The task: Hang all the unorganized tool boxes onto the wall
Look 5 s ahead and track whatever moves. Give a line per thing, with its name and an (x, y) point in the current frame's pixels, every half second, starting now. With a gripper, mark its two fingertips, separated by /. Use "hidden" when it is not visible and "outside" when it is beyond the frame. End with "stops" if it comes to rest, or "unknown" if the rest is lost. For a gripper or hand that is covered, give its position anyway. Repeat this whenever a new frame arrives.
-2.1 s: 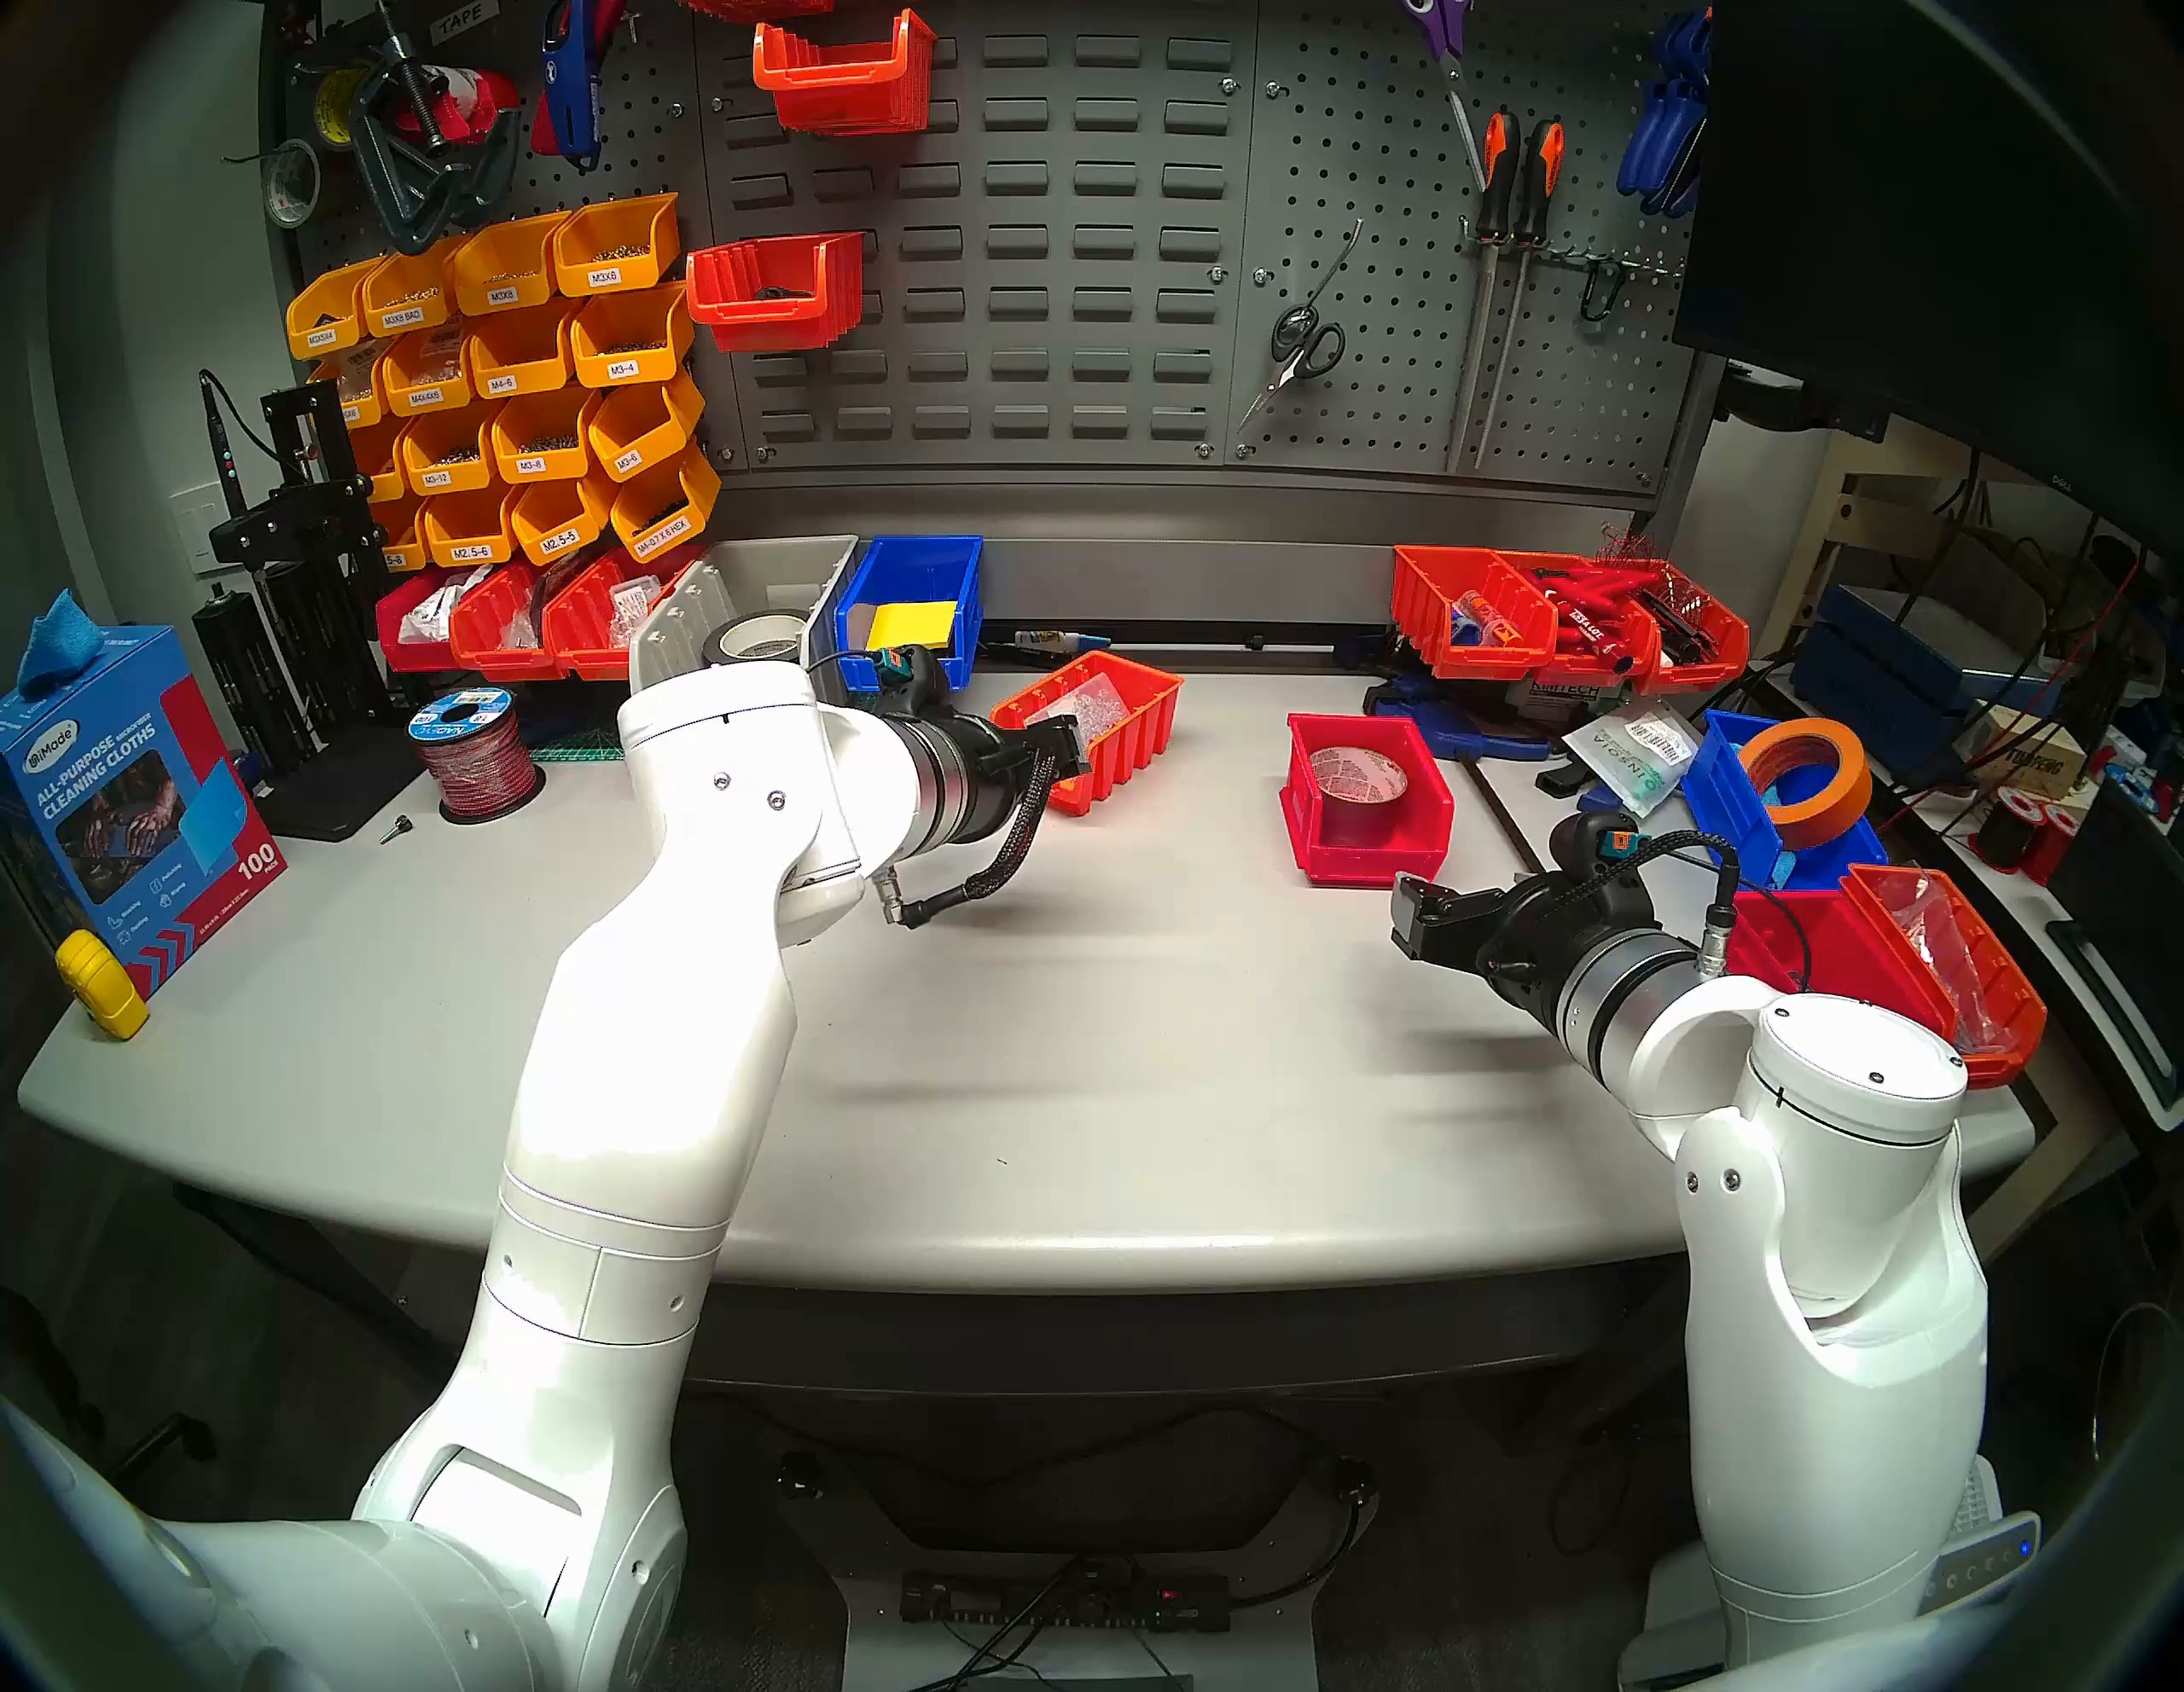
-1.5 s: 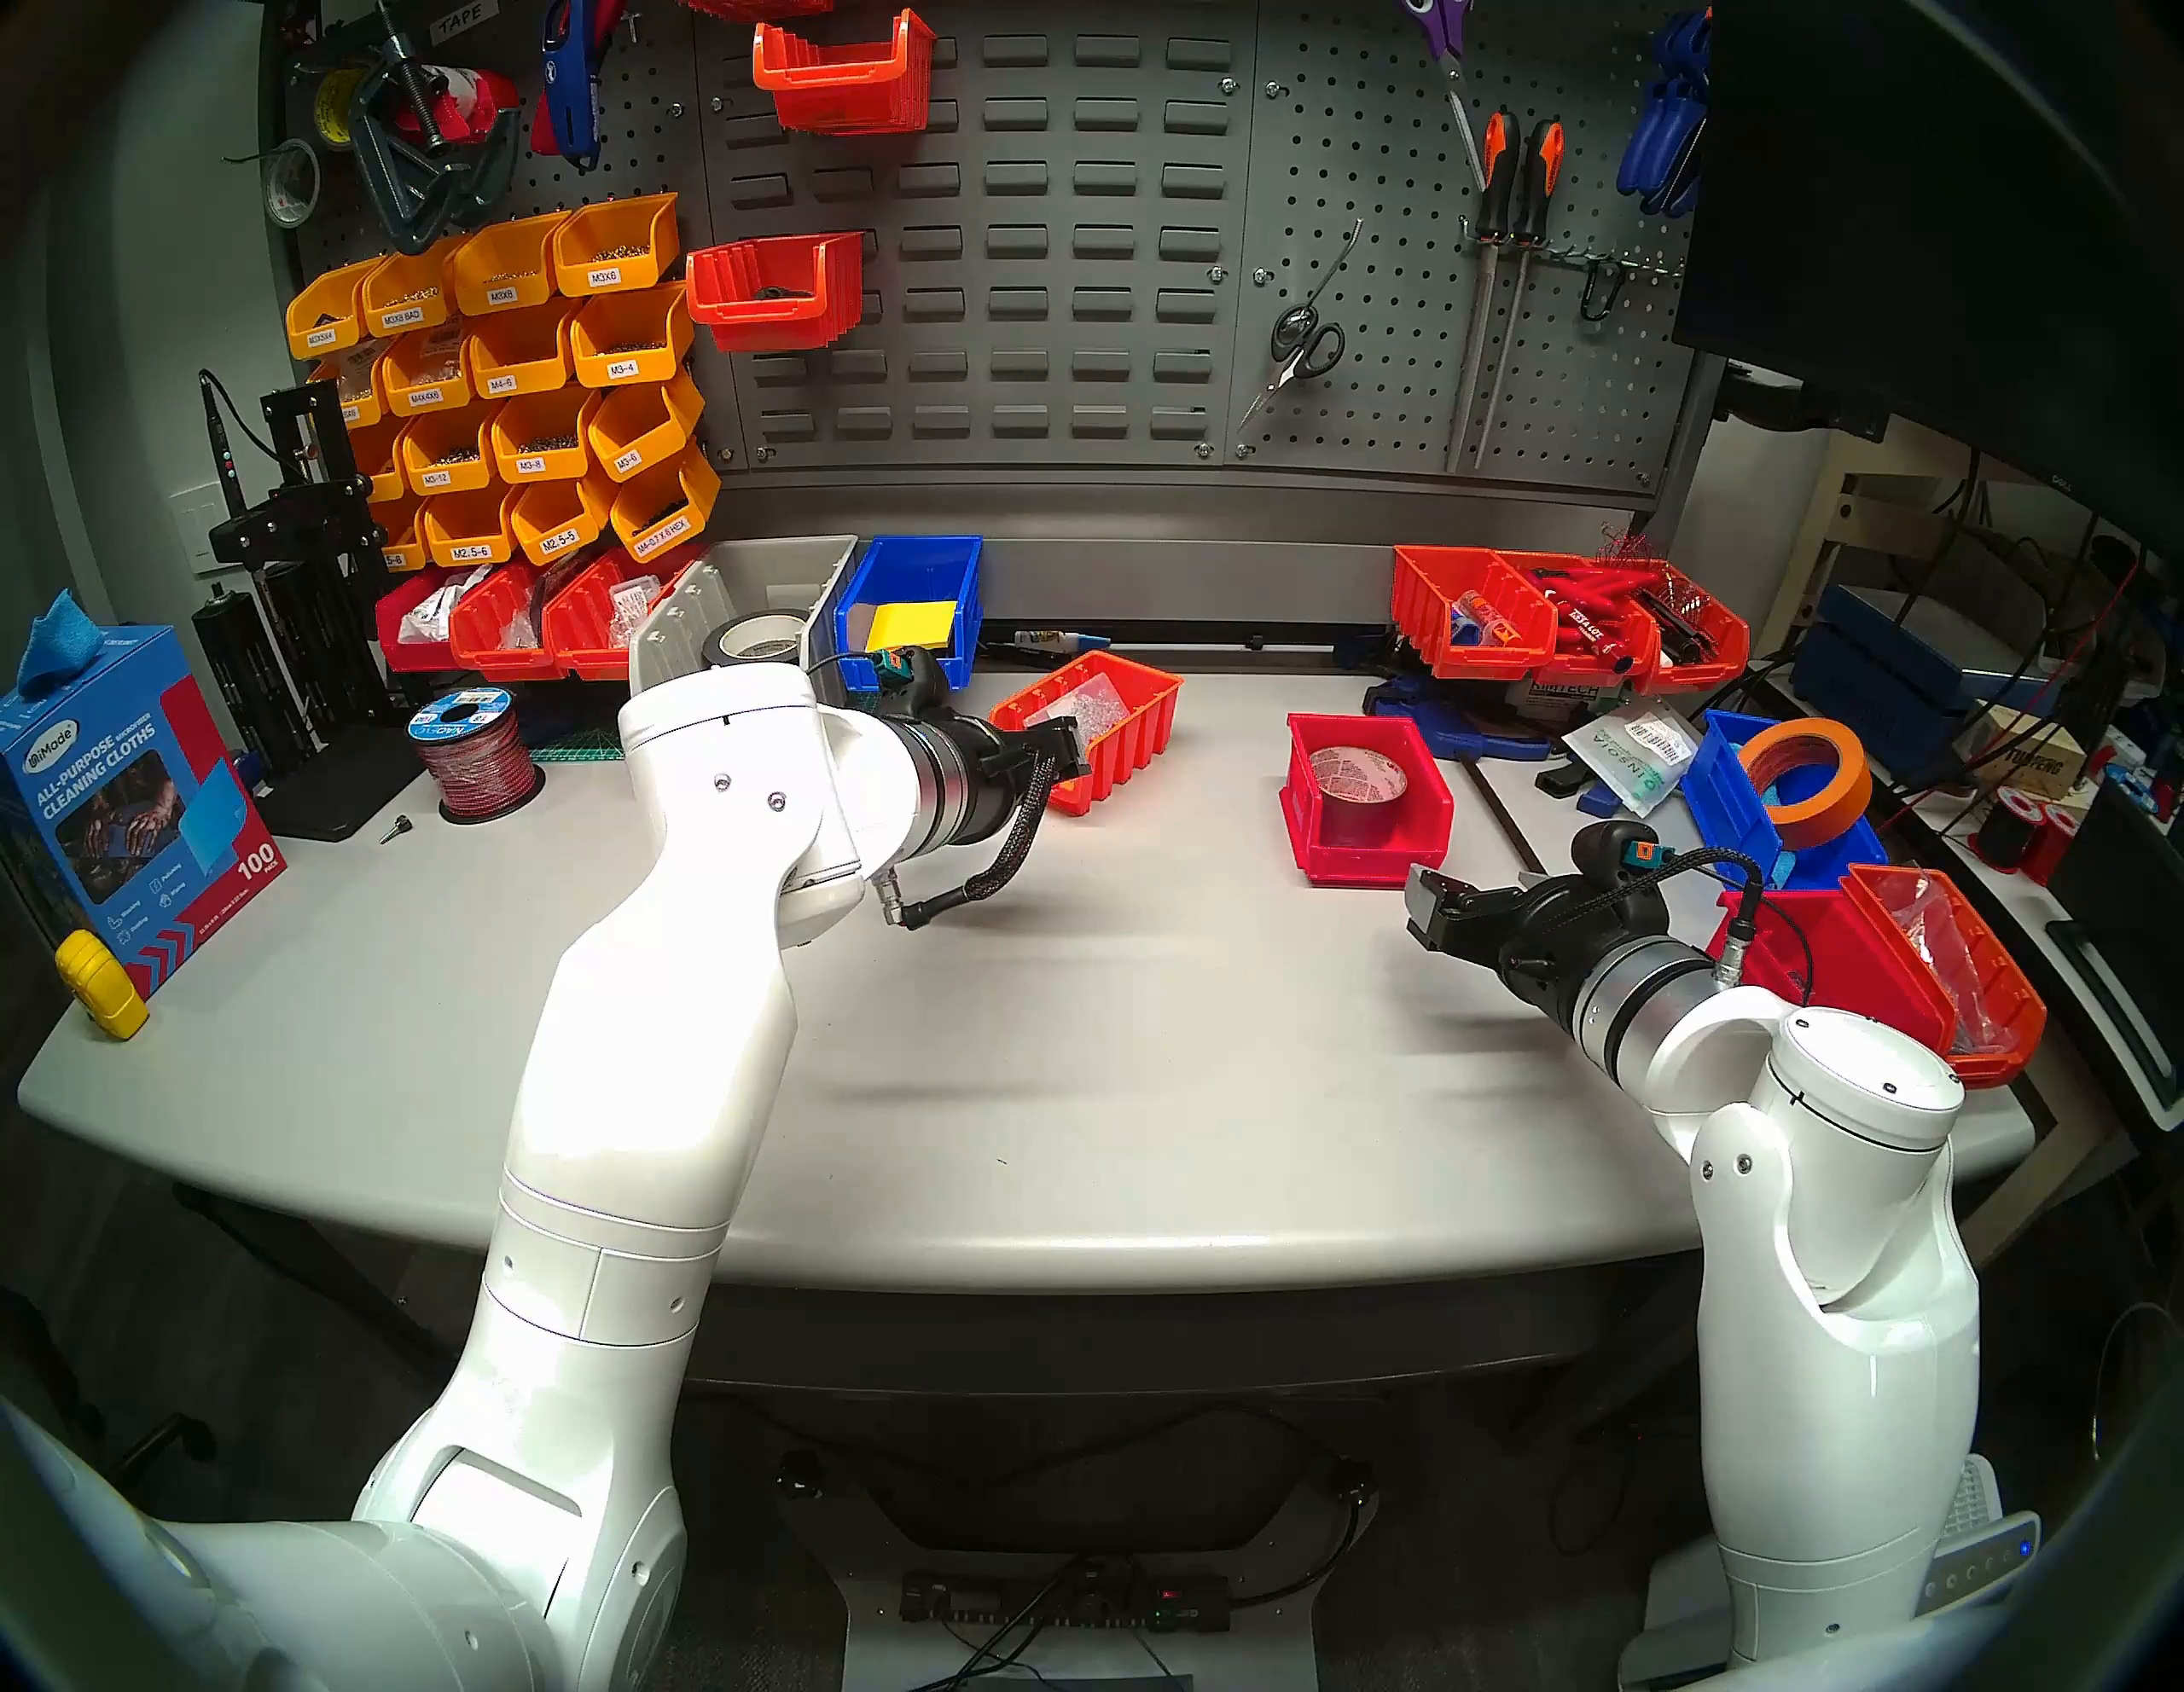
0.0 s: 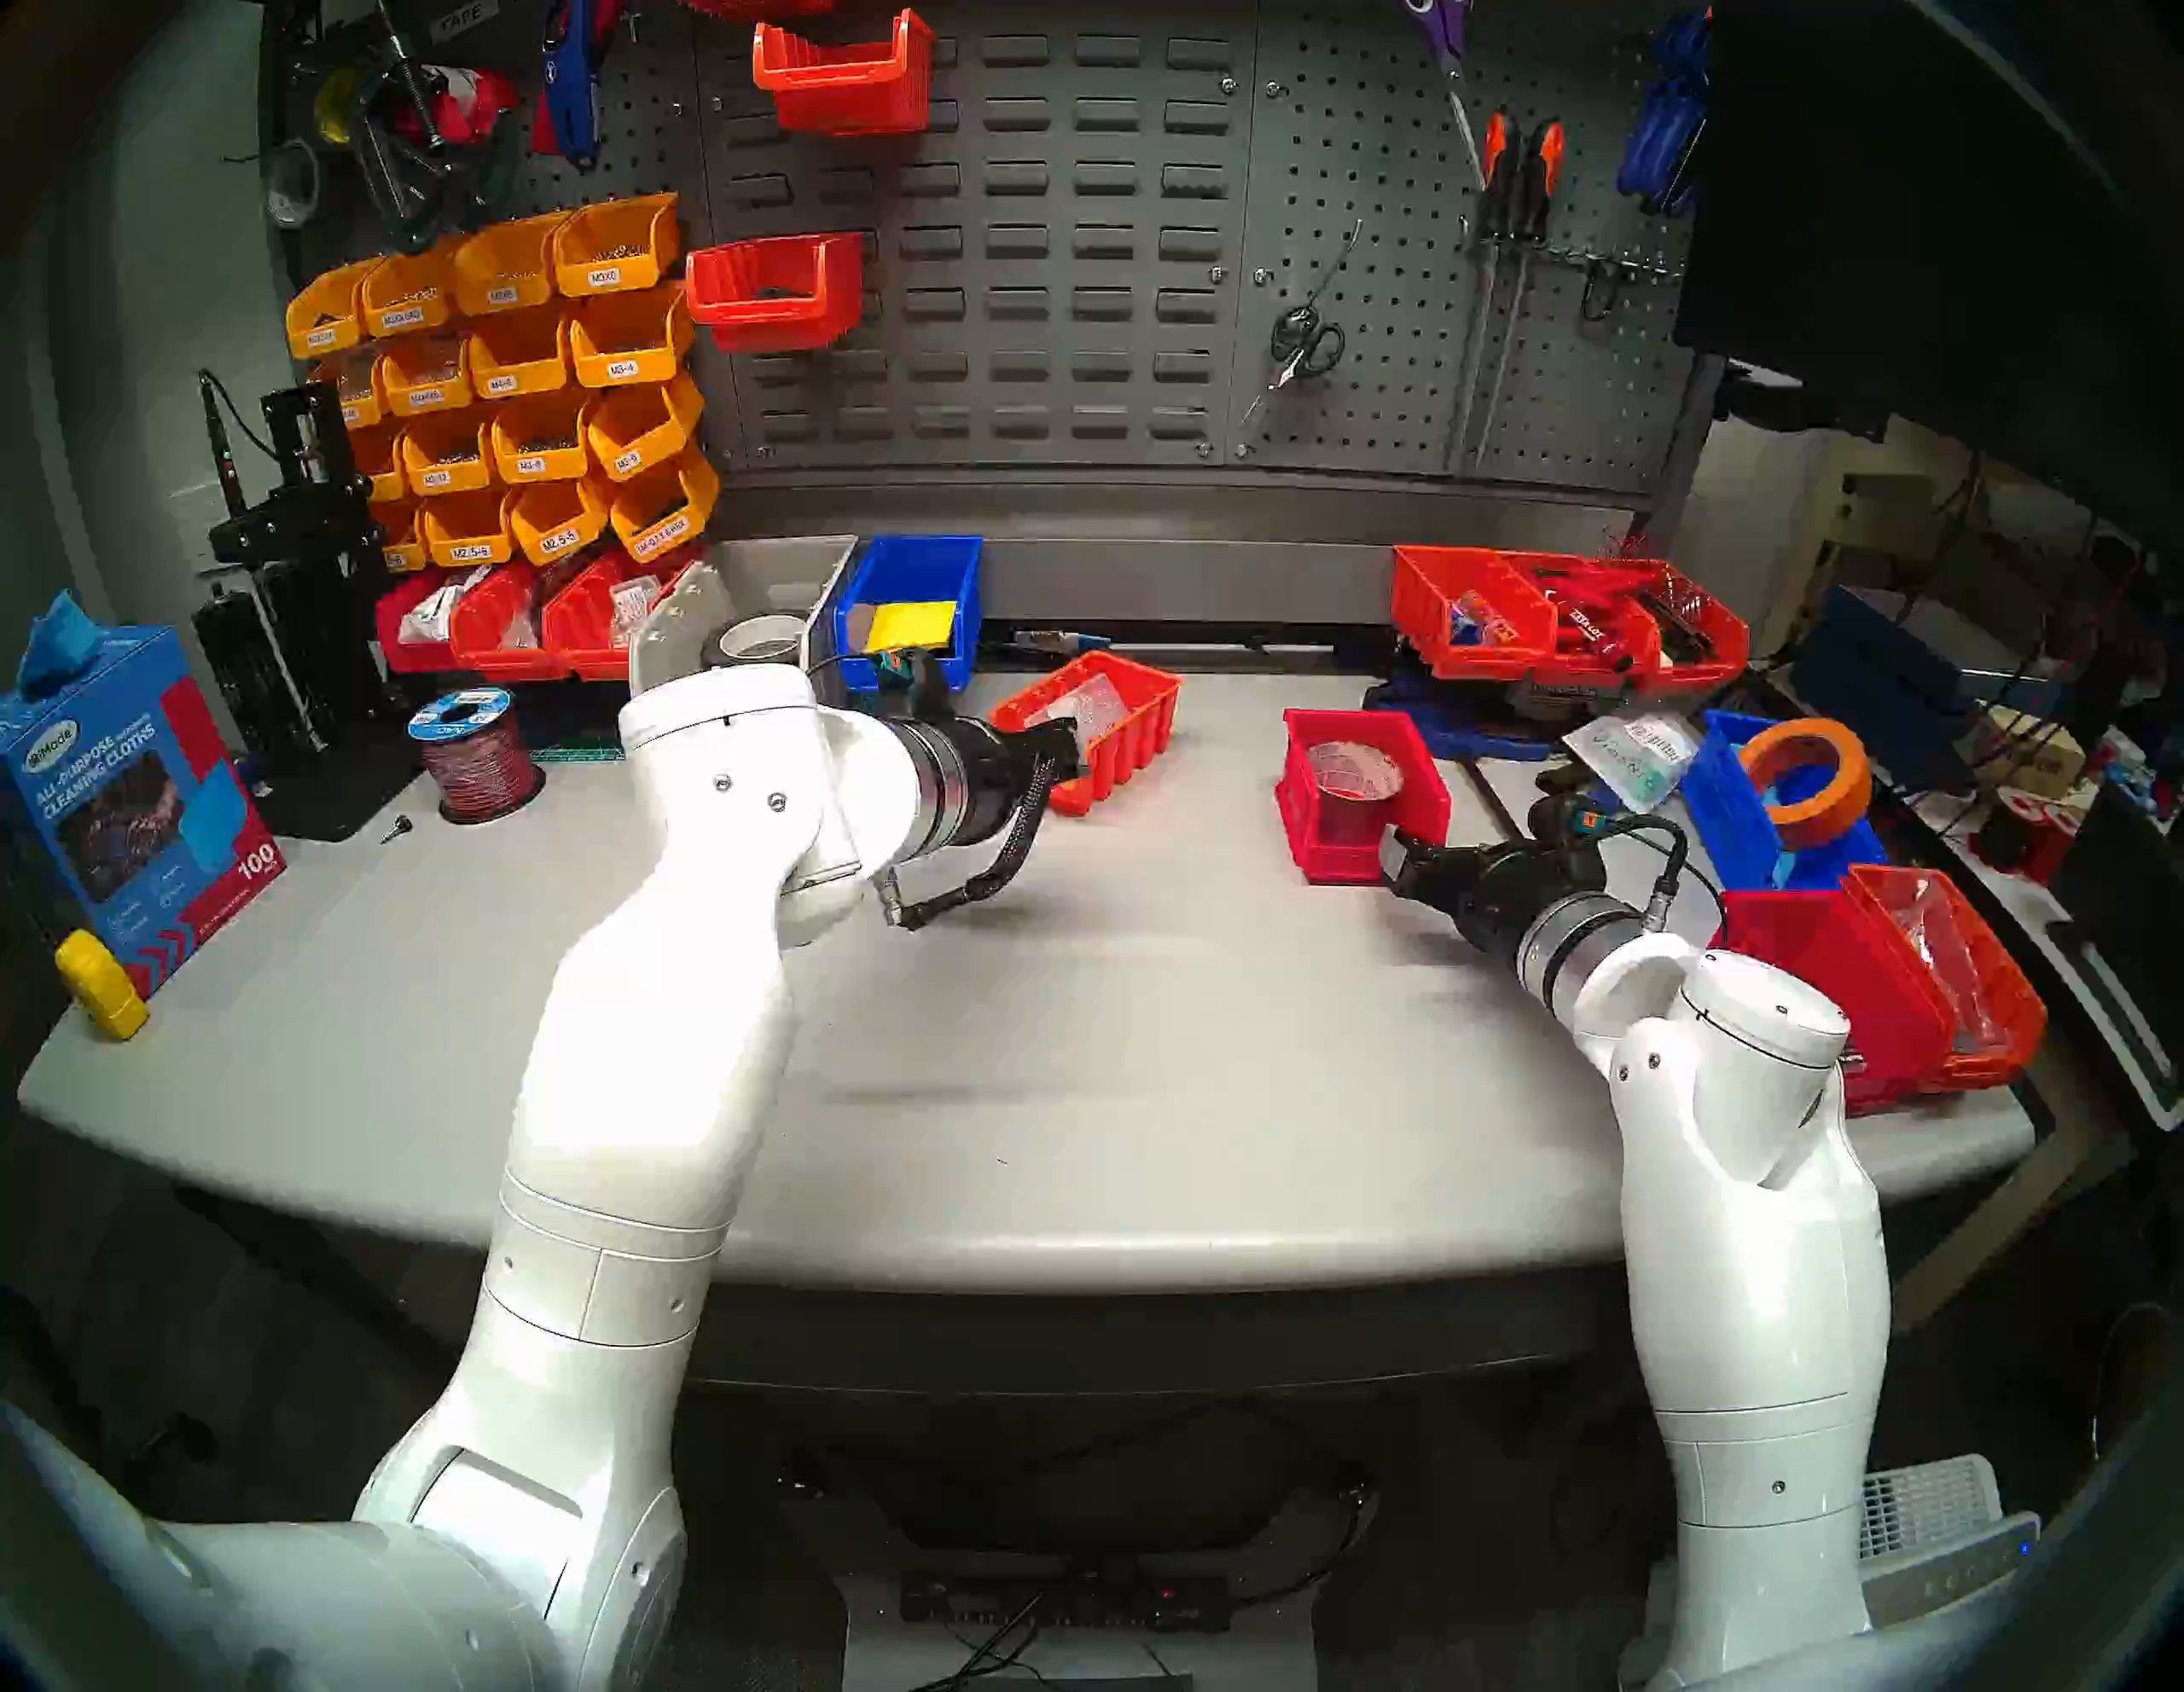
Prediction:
red bin with tape roll: (1365, 795) (1356, 789) (1355, 785) (1352, 785) (1349, 780) (1345, 772) (1341, 775) (1338, 781) (1336, 779) (1319, 771) (1339, 764)
robot's right gripper: (1504, 866)/(1414, 848) (1491, 854)/(1405, 835) (1508, 831)/(1424, 806) (1476, 837)/(1395, 812) (1449, 831)/(1398, 816) (1433, 828)/(1399, 820) (1421, 825)/(1384, 816) (1439, 814)/(1396, 803) (1428, 811)/(1396, 804) (1396, 811)/(1394, 810) (1429, 810)/(1427, 809)

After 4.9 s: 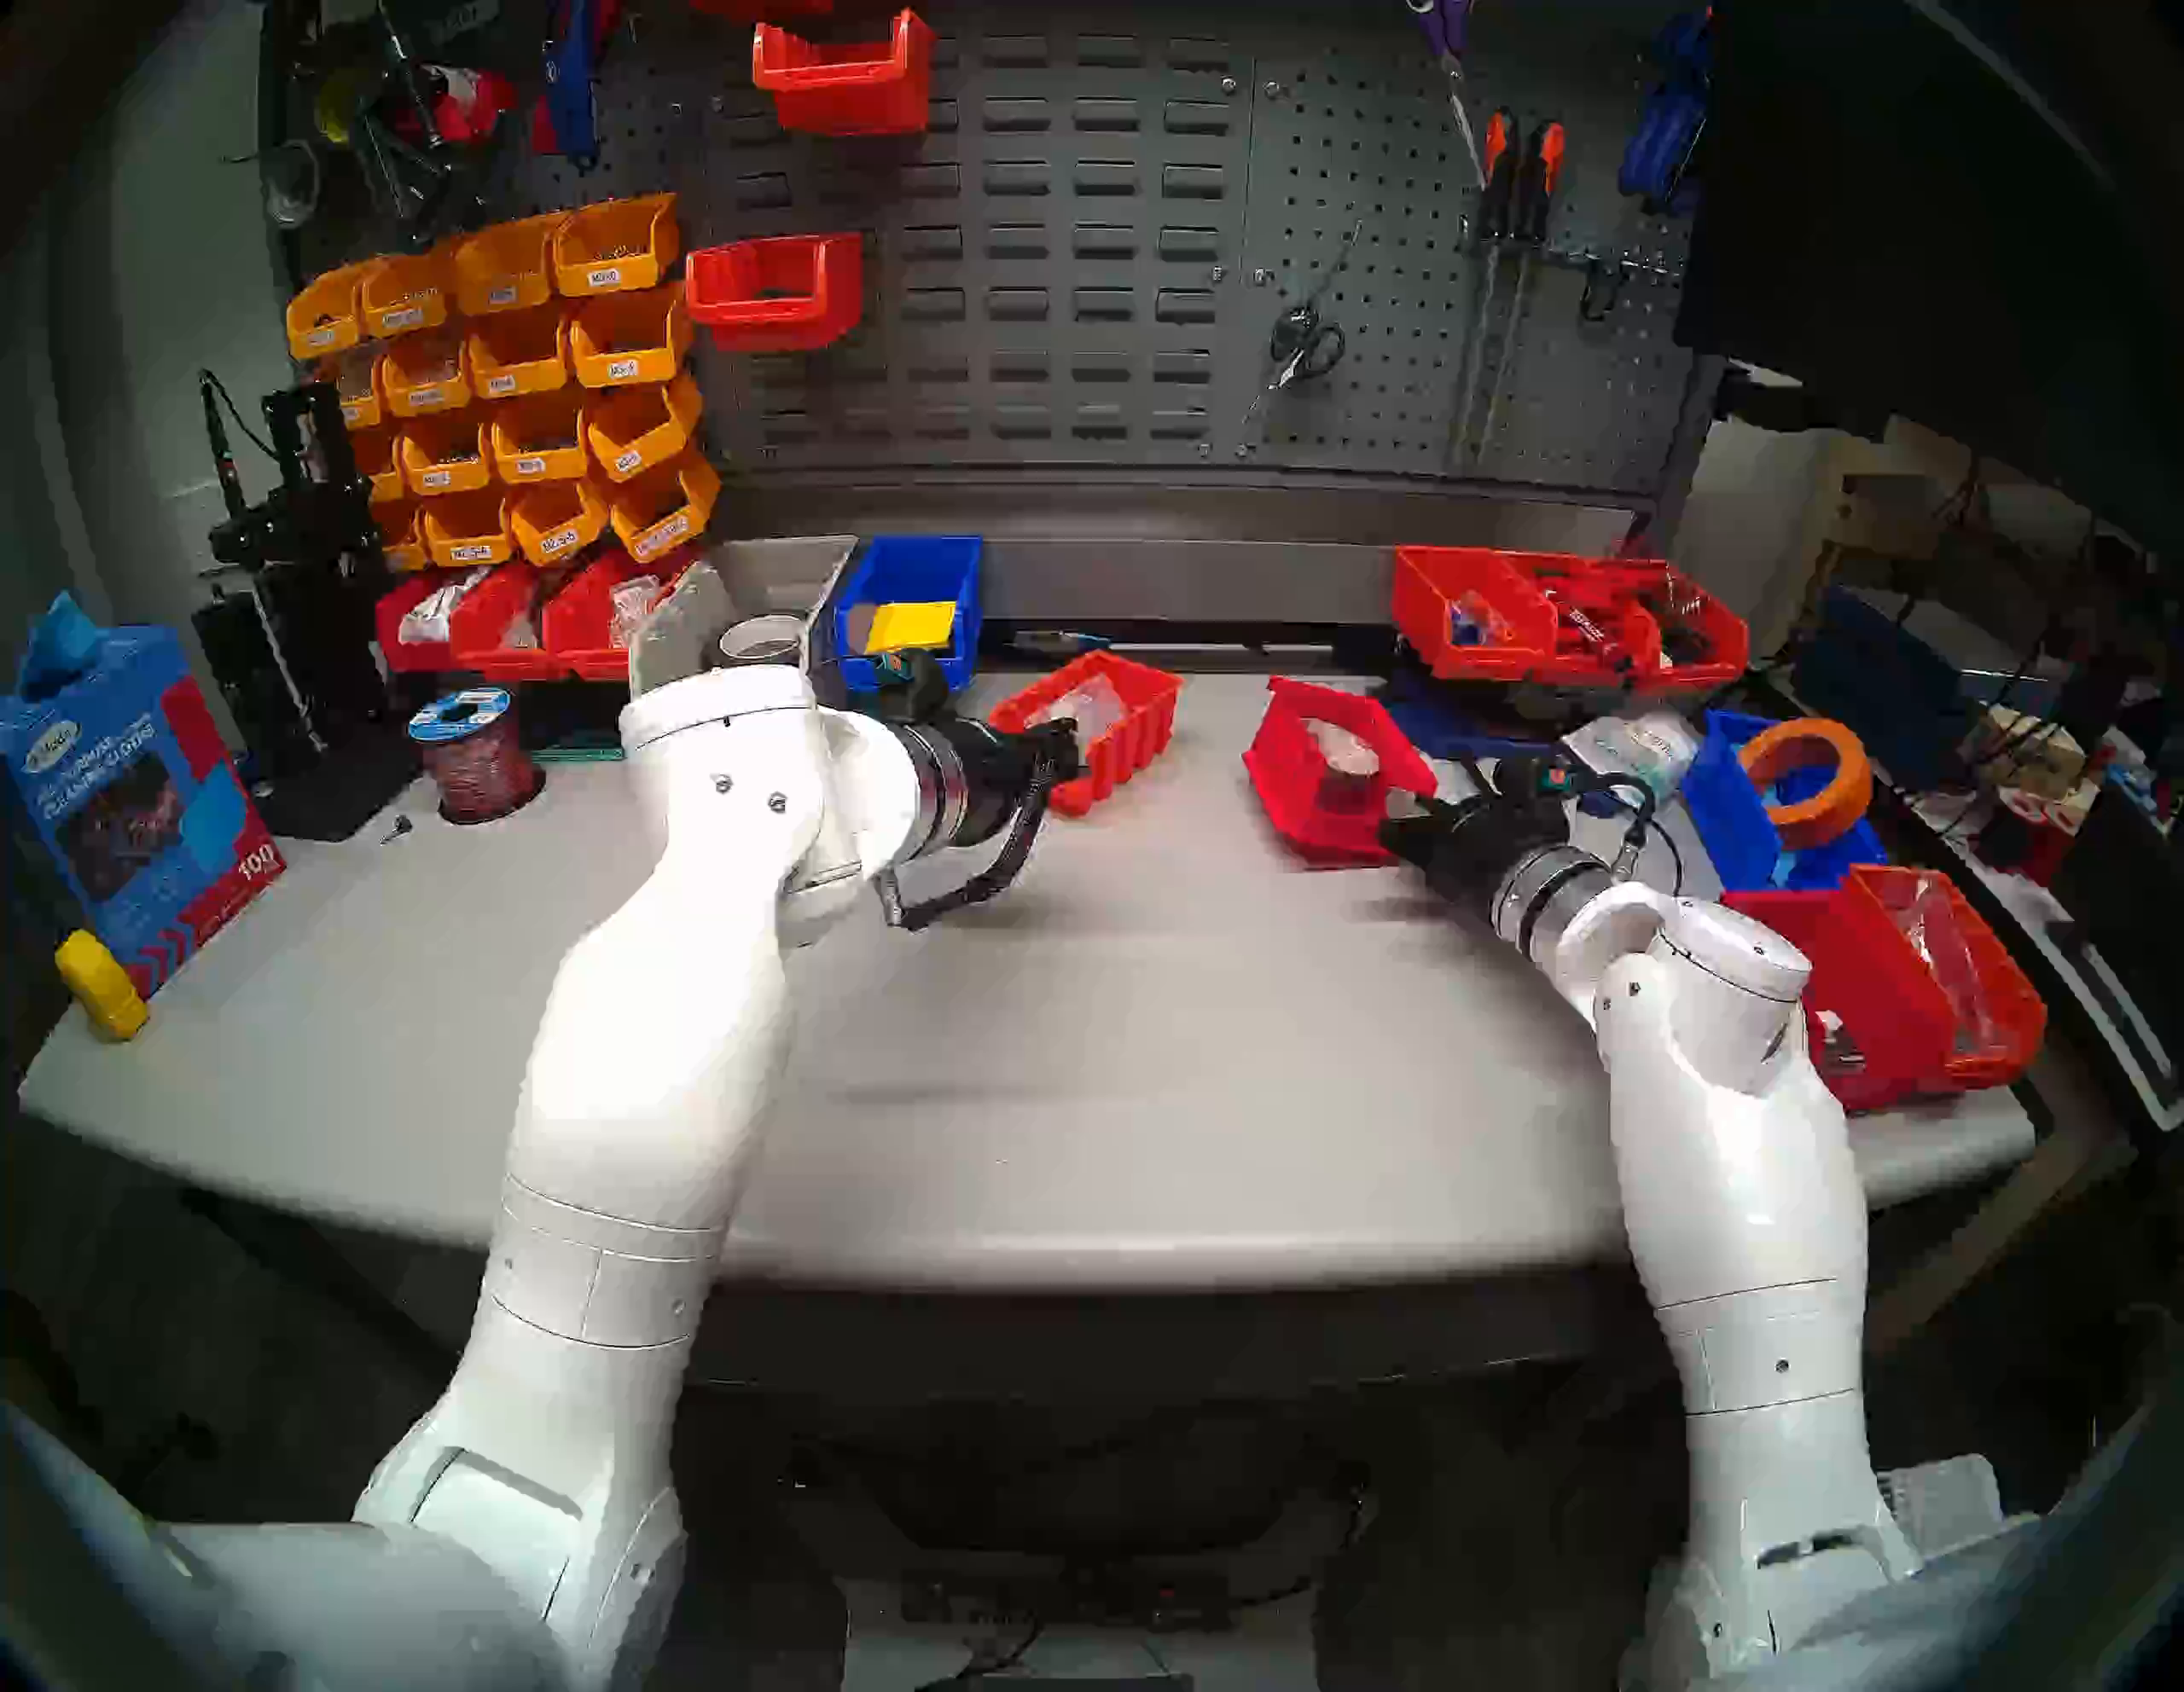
red bin with tape roll: (1338, 771) (1346, 737) (1355, 703) (1358, 646) (1347, 613) (1336, 598) (1322, 592) stops
robot's right gripper: (1421, 810)/(1419, 810) (1431, 798)/(1428, 798) (1431, 754)/(1429, 754) (1439, 676)/(1436, 676) (1423, 645)/(1420, 645) (1422, 612)/(1420, 612) (1427, 599)/(1425, 599) (1381, 607)/(1379, 607) stops

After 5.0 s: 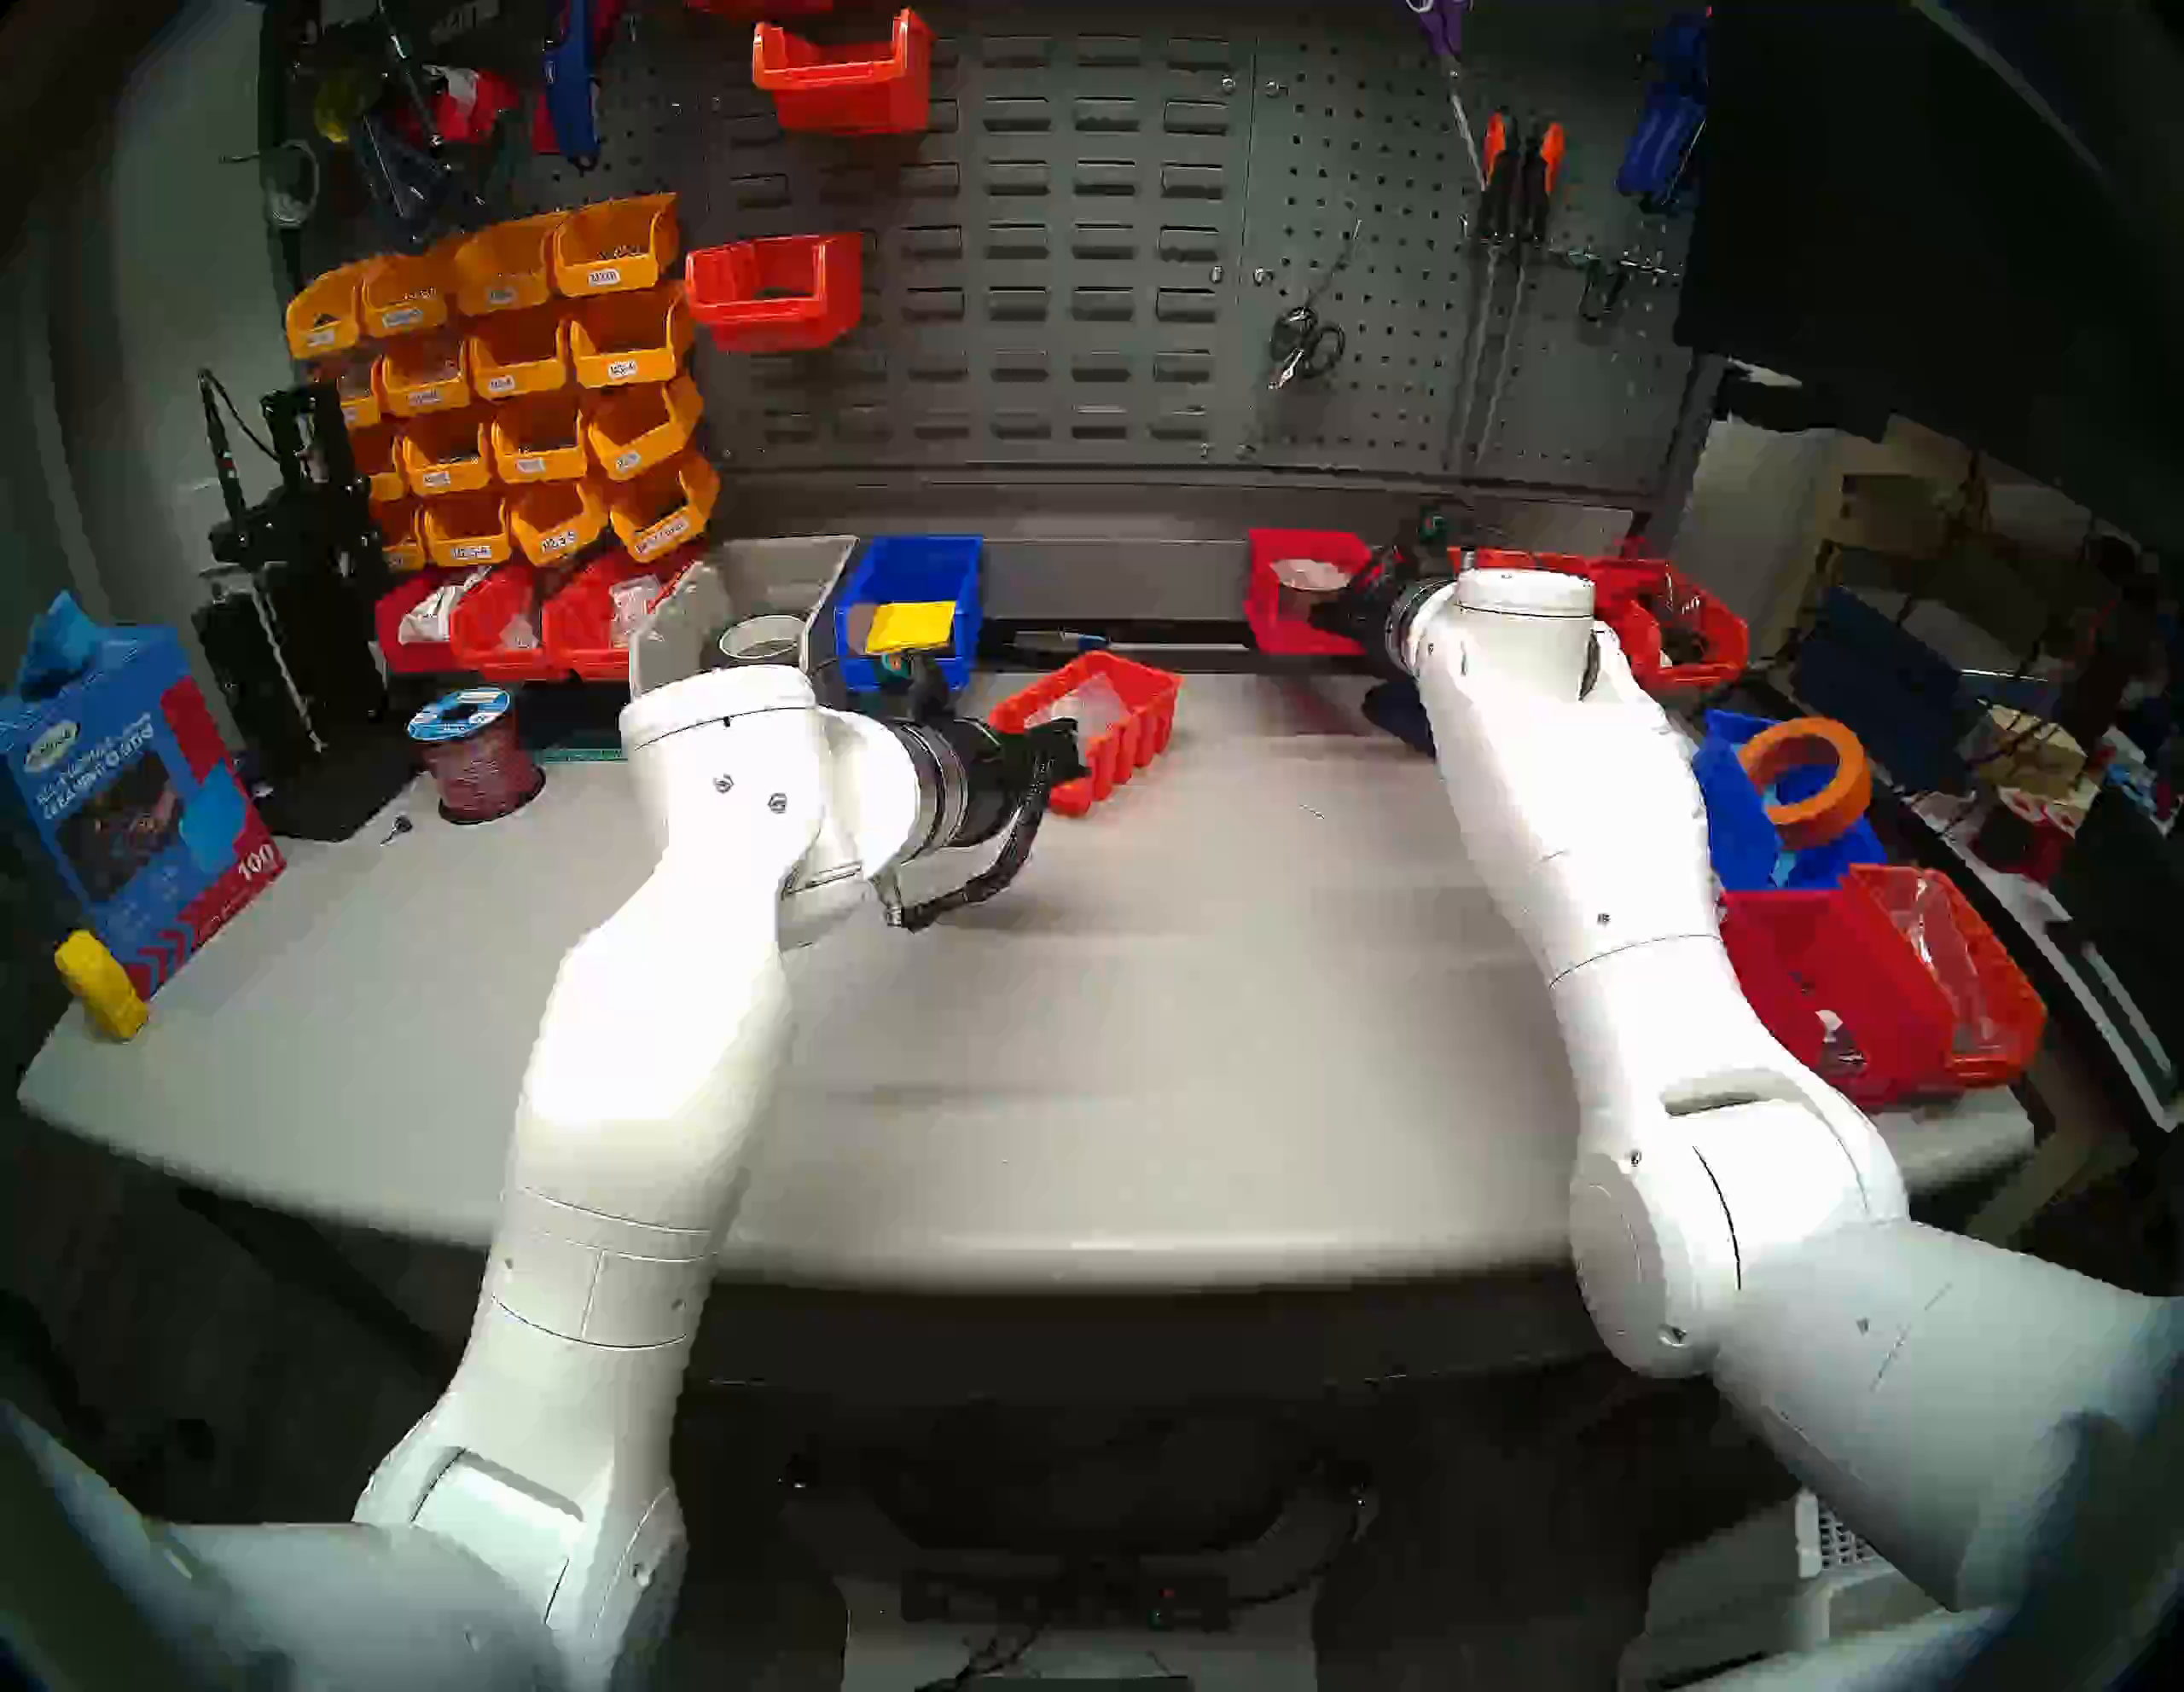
robot's right gripper: (1382, 603)/(1380, 603) (1381, 610)/(1379, 610) (1385, 613)/(1382, 614) (1386, 614)/(1384, 614) (1409, 606)/(1341, 613) (1404, 608)/(1332, 612) (1414, 589)/(1329, 592) (1470, 525)/(1376, 526) (1522, 521)/(1422, 515) (1575, 554)/(1472, 541) (1602, 655)/(1499, 634)

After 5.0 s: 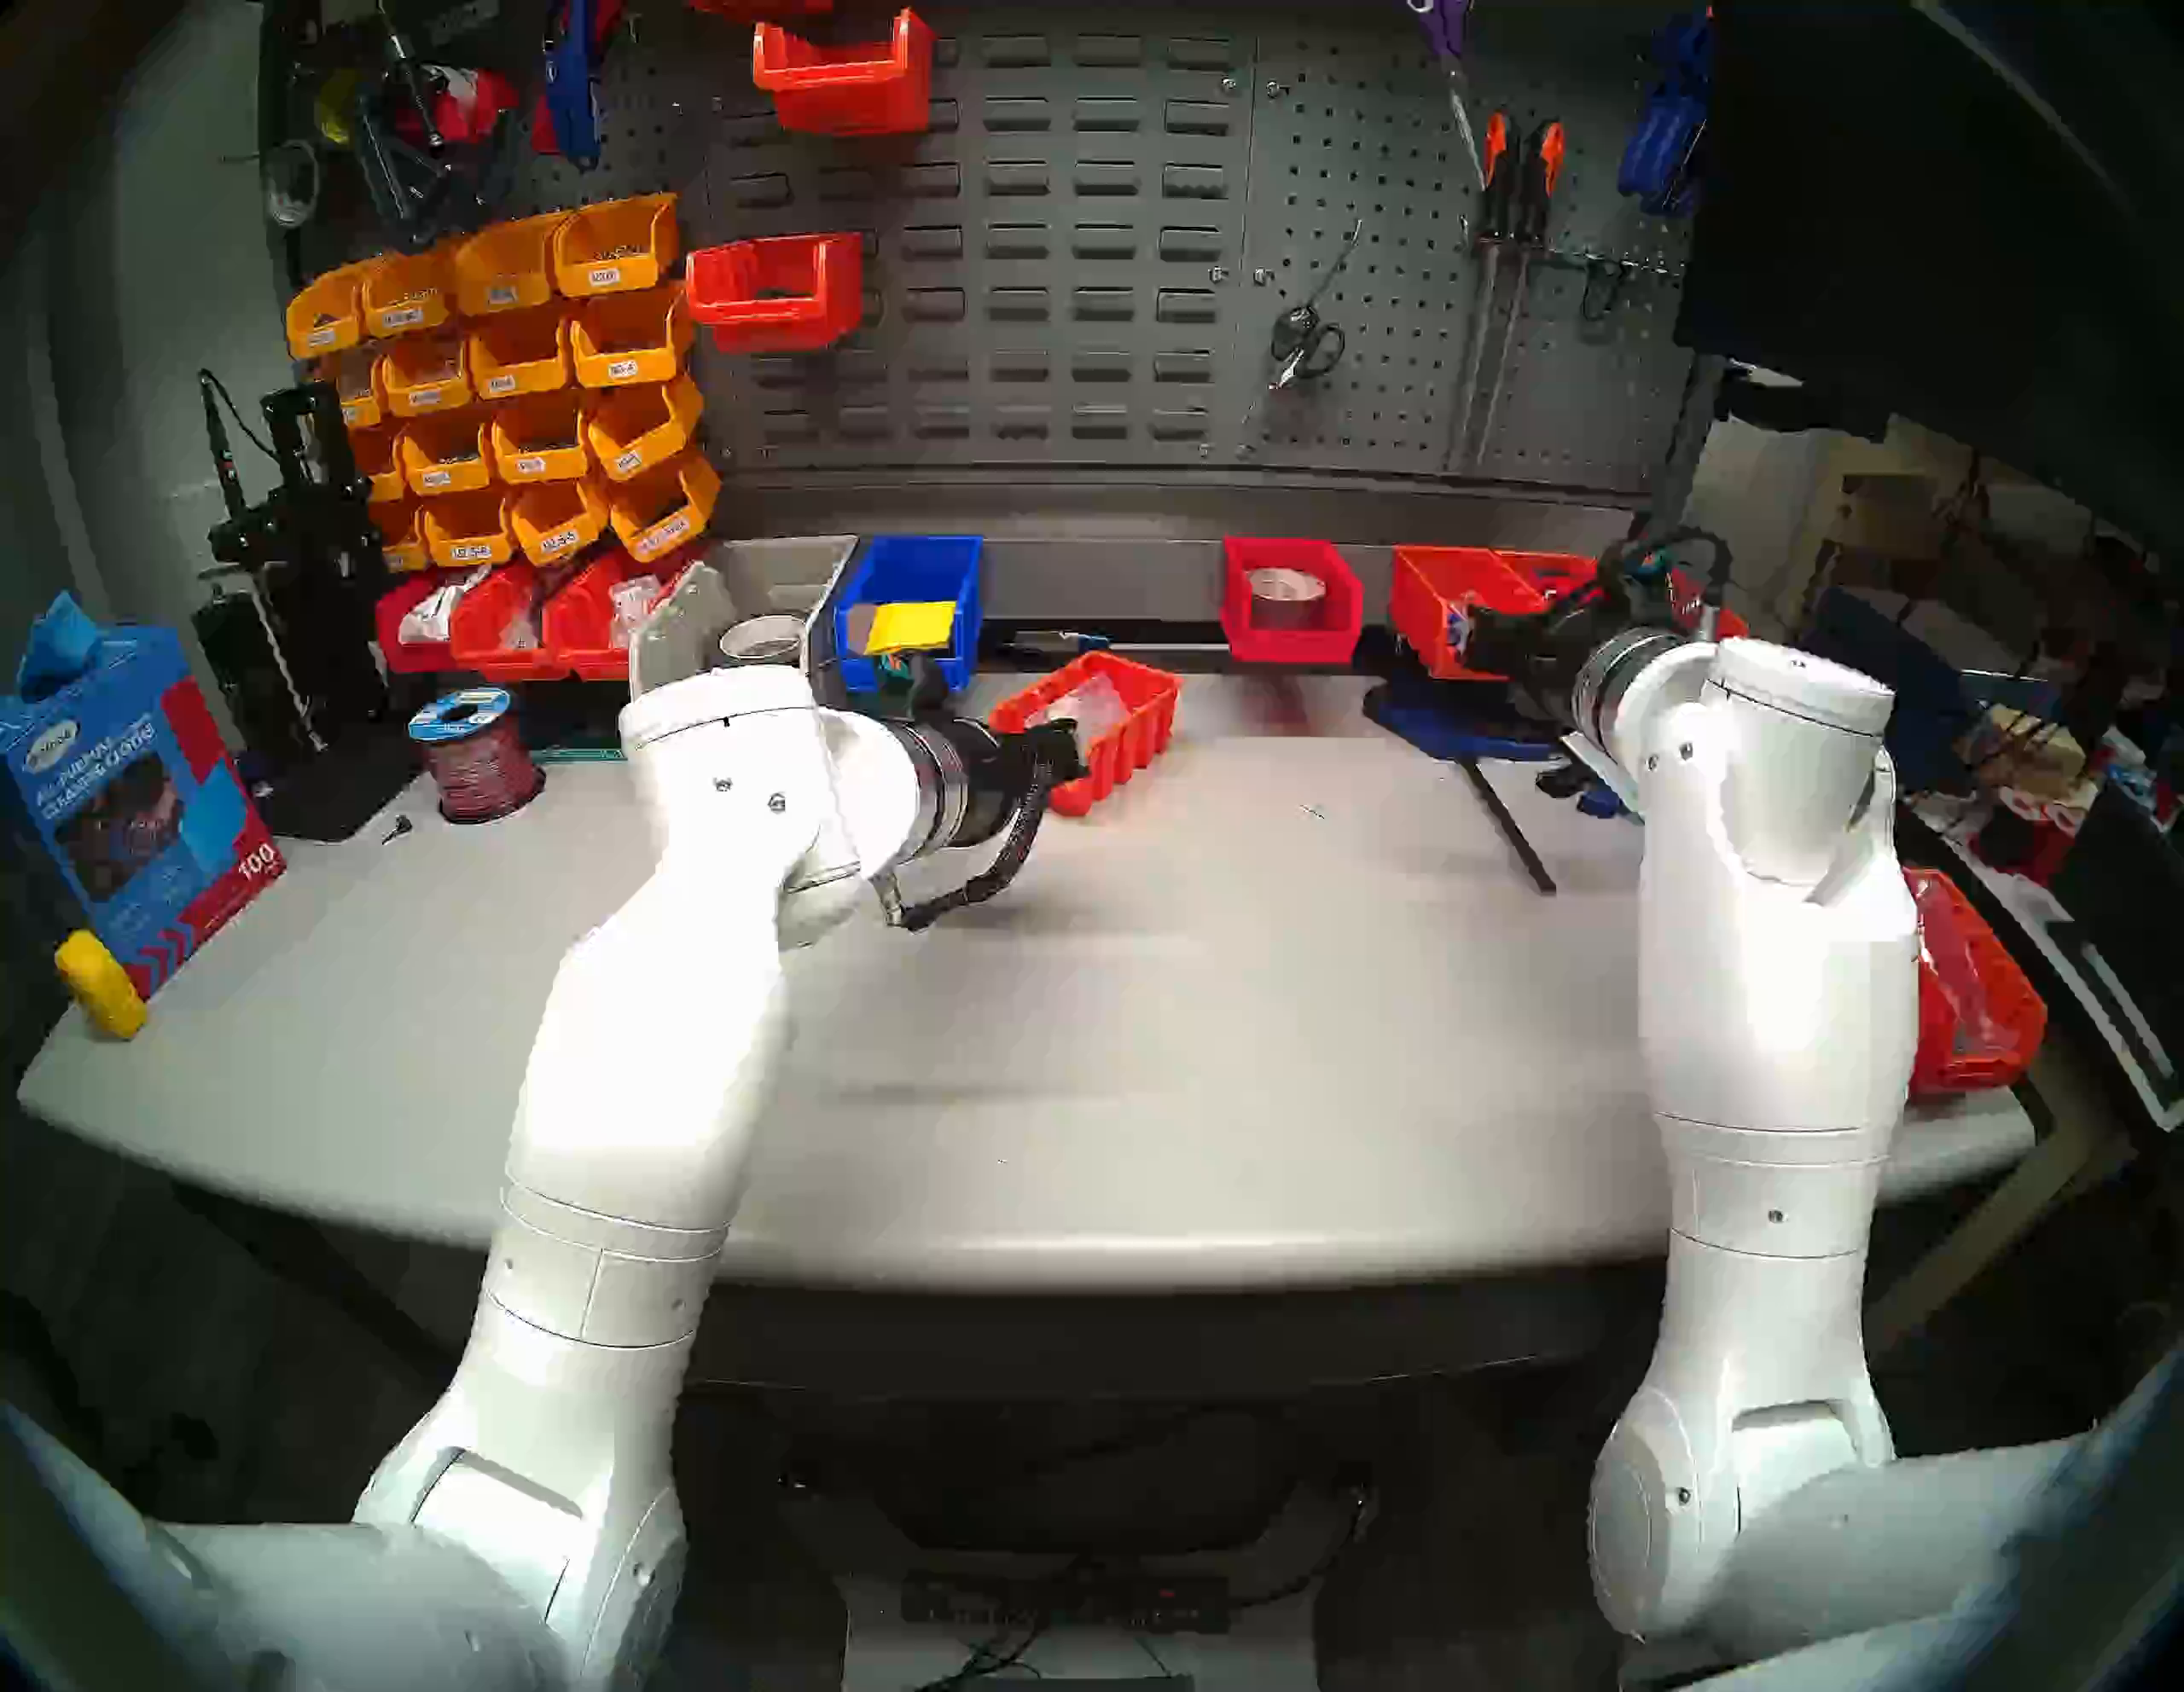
robot's left gripper: (952, 784)/(1052, 752) (952, 784)/(1052, 752) (952, 784)/(1052, 752) (952, 784)/(1052, 752) (952, 784)/(1052, 752) (947, 795)/(1050, 767) (905, 832)/(1005, 801) (932, 815)/(1032, 797) (921, 780)/(1022, 776) (895, 762)/(995, 768) (913, 754)/(1006, 772)
robot's right gripper: (1602, 655)/(1499, 634) (1599, 721)/(1505, 699) (1607, 714)/(1514, 692) stops

